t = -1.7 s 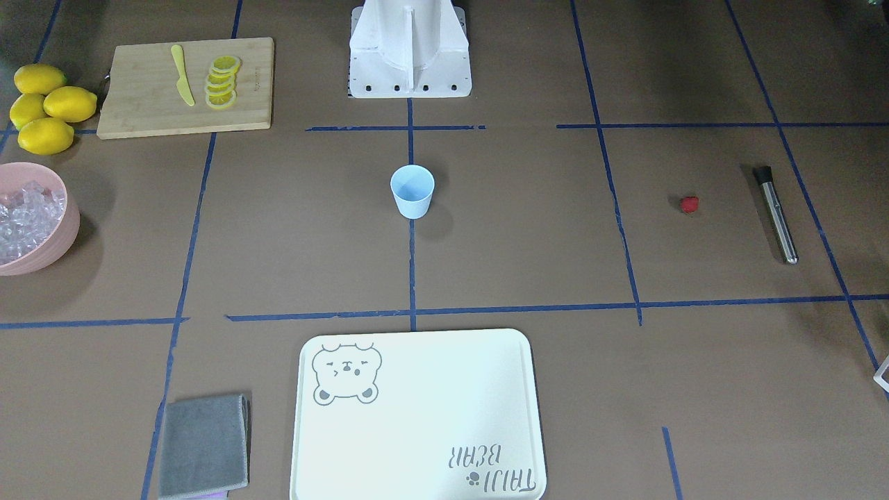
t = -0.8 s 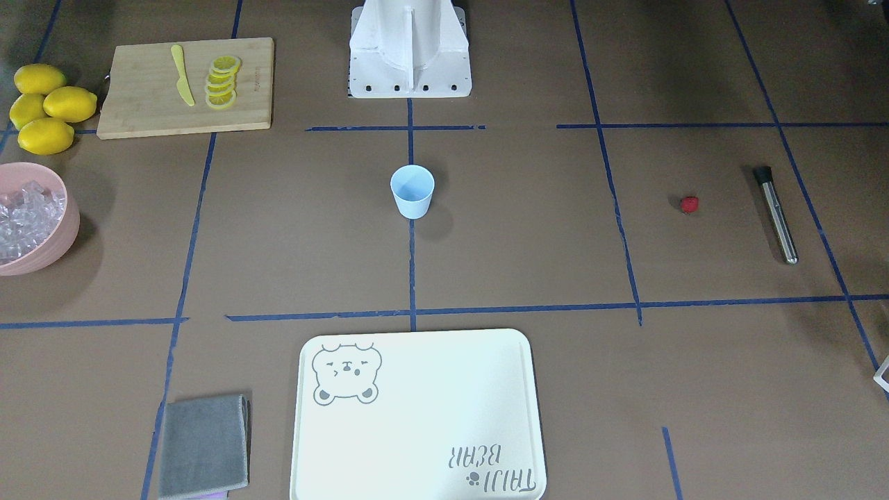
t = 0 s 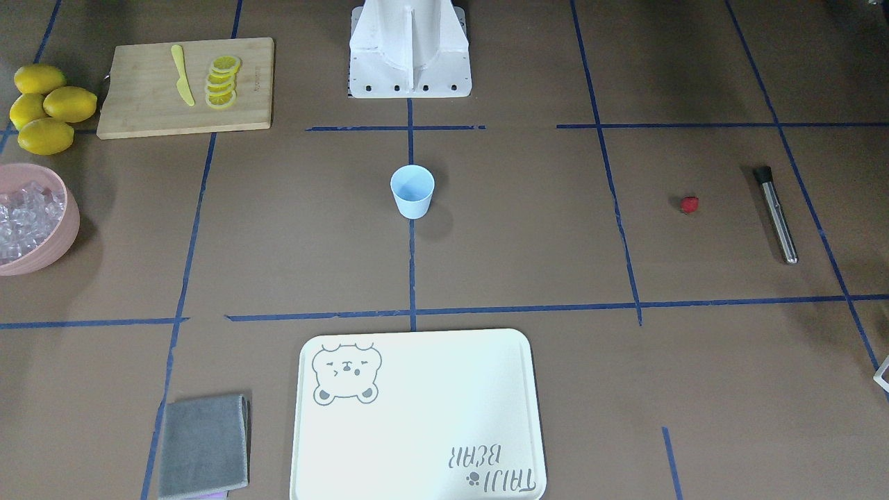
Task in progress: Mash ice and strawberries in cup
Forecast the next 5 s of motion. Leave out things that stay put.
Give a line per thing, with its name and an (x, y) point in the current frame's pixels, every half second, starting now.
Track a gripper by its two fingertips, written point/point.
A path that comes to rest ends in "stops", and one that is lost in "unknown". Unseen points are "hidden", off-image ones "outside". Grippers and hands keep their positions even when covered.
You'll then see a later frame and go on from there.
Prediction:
clear ice cube: (3, 236) (3, 236) (3, 236) (3, 236) (3, 236) (47, 232) (103, 226) (207, 210) (351, 186) (386, 185) (402, 189)
robot's right gripper: outside (5, 232)/outside (14, 234)/outside (17, 234)/outside (9, 238)/outside (8, 237)/outside (62, 225)/(47, 229) (232, 218)/(218, 221) (369, 188)/(356, 189) (421, 177)/(409, 177) (422, 176)/(409, 176)

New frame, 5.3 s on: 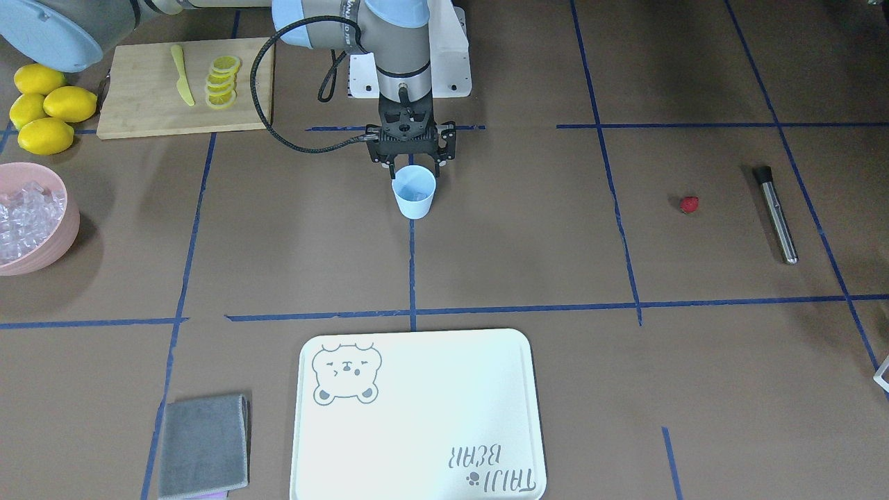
robot's right gripper: (433, 173)/(397, 175) (418, 181)/(368, 184) (309, 192)/(256, 205) (174, 188)/(118, 209) (85, 183)/(28, 208) (61, 189)/(5, 212) (49, 200)/outside (42, 208)/outside (41, 209)/outside (40, 210)/(1, 223) (41, 210)/(7, 222)

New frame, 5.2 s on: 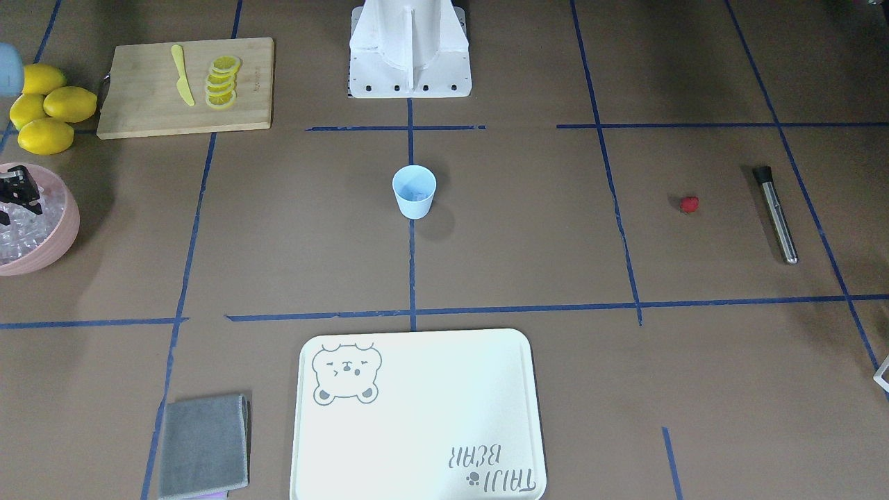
clear ice cube: (24, 218) (24, 218) (29, 209) (132, 194) (267, 177) (379, 165) (409, 169) (415, 178) (417, 187) stops
robot's right gripper: (41, 211)/(10, 222) (37, 215)/(21, 221) (40, 206)/(23, 211) (165, 204)/(148, 207) (317, 176)/(302, 178) (394, 161)/(379, 162) (420, 166)/(406, 166) (423, 173)/(405, 173) (436, 172)/(388, 172) (388, 184)/(337, 187) (234, 189)/(178, 202)

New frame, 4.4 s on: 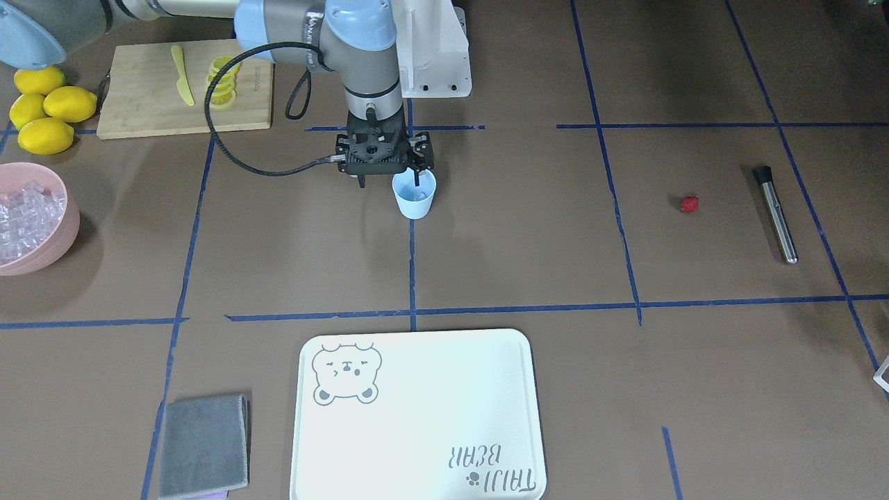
clear ice cube: (6, 211) (6, 211) (6, 211) (6, 211) (6, 211) (6, 211) (6, 211) (6, 209) (10, 202) (13, 195) (104, 187)
robot's right gripper: (414, 180)/(364, 182) (285, 186)/(230, 197) (127, 188)/(66, 206) (59, 183)/outside (34, 201)/outside (16, 209)/outside (14, 212)/outside (15, 206)/outside (9, 211)/outside (20, 198)/(3, 204) (103, 190)/(85, 193)

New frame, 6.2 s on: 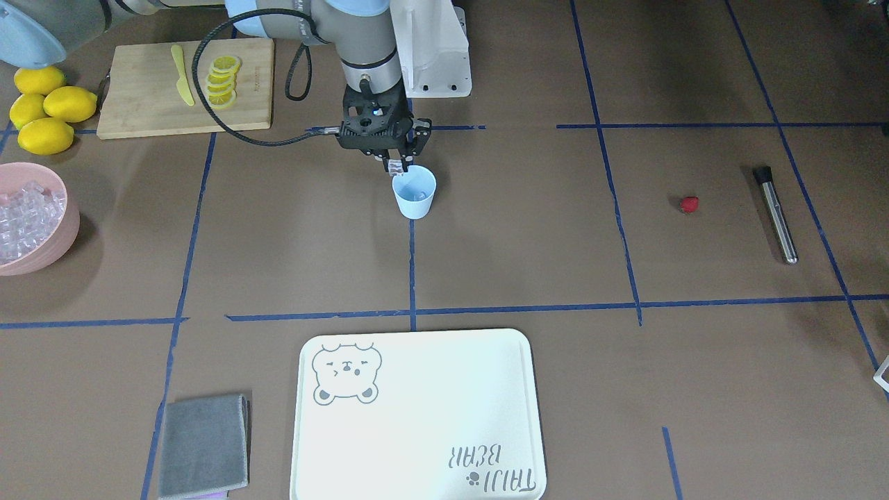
clear ice cube: (394, 167) (400, 176) (406, 184) (411, 192) stops
robot's left gripper: outside/(886, 133) outside/(885, 133) outside/(884, 134) outside/(883, 134) outside/(884, 134) outside/(884, 134) outside/(884, 133) outside/(885, 134) outside outside (870, 193)/(820, 184)
robot's right gripper: (404, 167)/(390, 167) (420, 167)/(405, 166) (435, 162)/(386, 162) (411, 179)/(361, 178) (283, 229)/(227, 237) (104, 238)/(40, 256) outside outside outside stops

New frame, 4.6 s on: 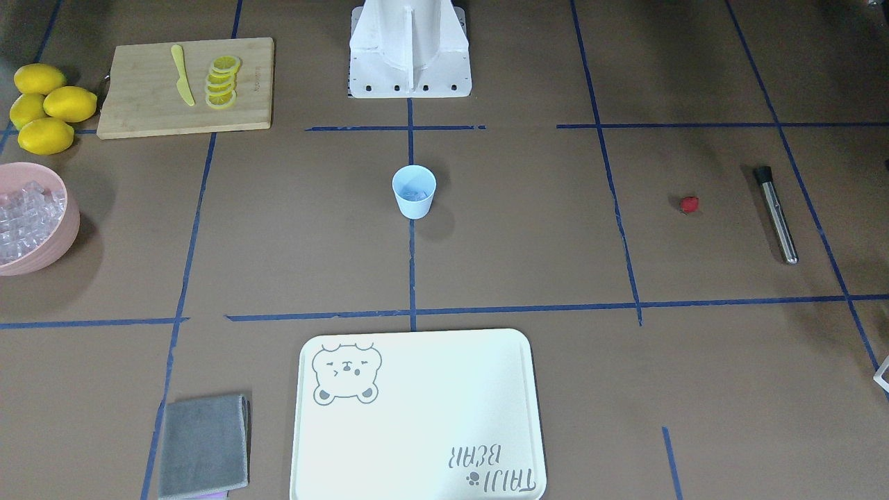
red strawberry: (689, 204) (689, 204) (689, 204) (689, 204) (689, 204) (684, 202) (678, 200) (622, 187) (556, 173) (492, 164) (427, 156)
robot's left gripper: outside/(888, 170) (841, 194)/(794, 186) (754, 204)/(711, 202) (720, 204)/(678, 203) (712, 205)/(675, 204) (697, 208)/(685, 208) (687, 205)/(675, 204) (653, 192)/(640, 192) (553, 169)/(539, 170) (467, 153)/(454, 154) (428, 156)/(414, 158)

